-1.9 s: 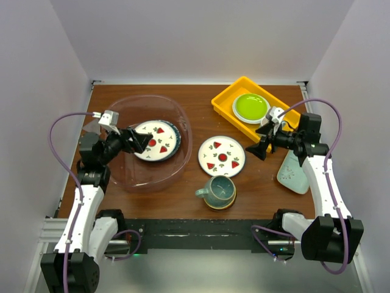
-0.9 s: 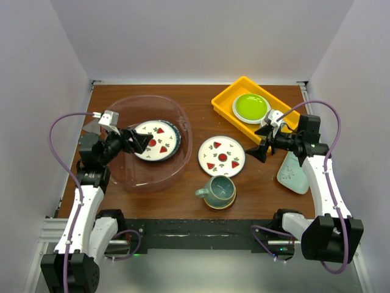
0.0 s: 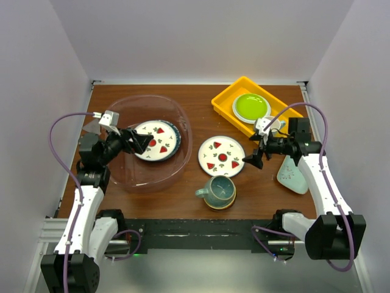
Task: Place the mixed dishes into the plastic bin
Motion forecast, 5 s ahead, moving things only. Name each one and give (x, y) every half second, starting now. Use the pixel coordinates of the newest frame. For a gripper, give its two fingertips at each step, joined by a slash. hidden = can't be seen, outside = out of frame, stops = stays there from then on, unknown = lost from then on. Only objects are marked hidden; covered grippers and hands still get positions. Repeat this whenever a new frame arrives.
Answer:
white watermelon-pattern plate: (222, 156) (222, 156) (222, 156) (222, 156) (222, 156) (224, 157) (227, 153) (230, 151) (232, 150) (234, 149) (236, 147)
robot's left gripper: (136, 131)/(152, 135) (136, 131)/(152, 136) (136, 131)/(152, 136) (136, 131)/(152, 136) (136, 131)/(152, 136) (135, 130)/(152, 136) (136, 131)/(152, 136) (142, 133)/(156, 139) (151, 136)/(164, 144) (168, 133)/(179, 142) (195, 122)/(208, 134)
robot's right gripper: (243, 159)/(249, 139) (244, 161)/(247, 139) (240, 159)/(246, 141) (240, 159)/(248, 152) (238, 156)/(244, 152) (239, 149)/(240, 149) (248, 134)/(248, 134) (249, 132)/(249, 132) (248, 133)/(248, 133) (250, 131)/(251, 130) (253, 129)/(253, 129)

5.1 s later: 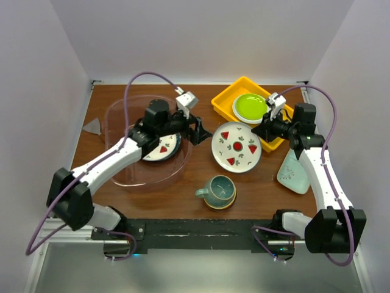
white watermelon-pattern plate: (236, 147) (235, 149) (236, 145) (224, 123) (209, 104) (180, 98) (158, 97) (149, 103) (146, 109) (146, 113) (146, 116)
robot's left gripper: (199, 121)/(212, 134) (216, 122)/(224, 138) (224, 138)/(225, 138) (212, 121)/(212, 122) (190, 104)/(191, 105) (159, 105)/(160, 106) (139, 108)/(140, 108) (133, 116)/(134, 116) (132, 122)/(133, 122) (132, 127)/(134, 127) (132, 129)/(133, 129)
robot's right gripper: (253, 129)/(253, 129) (251, 130)/(251, 130) (250, 128)/(251, 128) (253, 129)/(262, 122) (255, 131)/(269, 120) (255, 134)/(269, 122) (255, 135)/(268, 123) stops

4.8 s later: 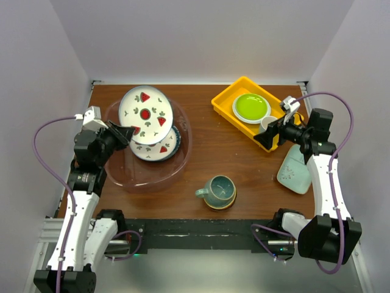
white watermelon-pattern plate: (146, 115) (146, 120) (148, 124) (149, 127) (151, 129) (151, 132) (151, 136) (152, 138) stops
robot's left gripper: (132, 128)/(133, 127) (133, 133)/(134, 132) (134, 137)/(135, 136) (136, 140)/(137, 139) (137, 141)/(138, 140) (139, 143)/(140, 142) (139, 147)/(140, 146) (137, 145)/(142, 141) (130, 145)/(143, 132) (123, 139)/(138, 126) (122, 137)/(138, 125)

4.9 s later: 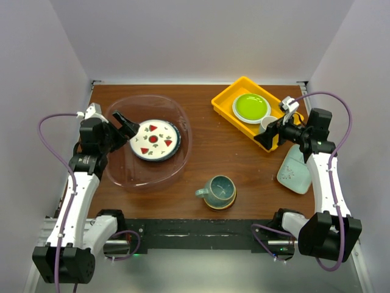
robot's left gripper: (122, 137)/(138, 125) (129, 130)/(146, 125) (140, 134)/(156, 135) (144, 138)/(158, 140) stops
robot's right gripper: (255, 137)/(269, 125) (255, 138)/(269, 127) (258, 138)/(273, 128) (278, 141)/(297, 132) (299, 153)/(320, 150) (304, 165)/(324, 164) (303, 167)/(323, 166) (303, 168)/(323, 167) (302, 170)/(319, 170) (305, 172)/(314, 173) (307, 171)/(308, 171)

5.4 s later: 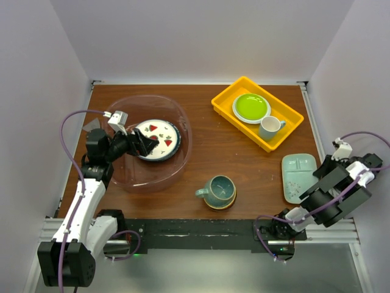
pale green divided rectangular dish: (300, 178) (307, 172) (307, 165) (295, 157) (271, 143) (253, 132) (249, 131) (249, 132) (246, 131) (231, 124) (200, 112)
robot's left gripper: (143, 137)/(158, 141) (143, 137)/(158, 141) (144, 138)/(158, 142) (145, 138)/(159, 142) (152, 138)/(163, 143) (177, 129)/(189, 130) (199, 136)/(214, 134) (211, 137)/(229, 137) (227, 135)/(235, 135) (225, 133)/(225, 133) (186, 108)/(186, 108)
robot's right gripper: (315, 173)/(316, 174) (322, 166)/(323, 166) (323, 157)/(324, 157) (309, 147)/(309, 147) (283, 129)/(283, 129) (264, 122)/(264, 122) (263, 122)/(263, 122) (262, 122)/(263, 122) (261, 122)/(261, 122) (257, 124)/(263, 120) (253, 128)/(263, 119)

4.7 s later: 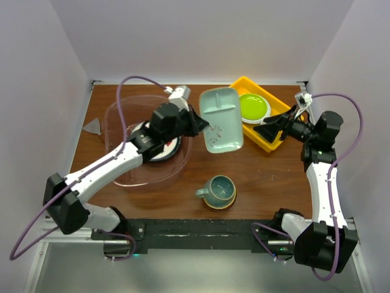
pale green divided rectangular dish: (221, 120) (185, 107) (163, 112) (150, 119) (150, 126) (151, 129) (152, 131) stops
robot's left gripper: (208, 123)/(208, 123) (171, 111)/(171, 111) (146, 116)/(146, 116) (137, 125)/(137, 125) (139, 132)/(139, 132) (141, 136)/(141, 136) (142, 139)/(142, 139) stops

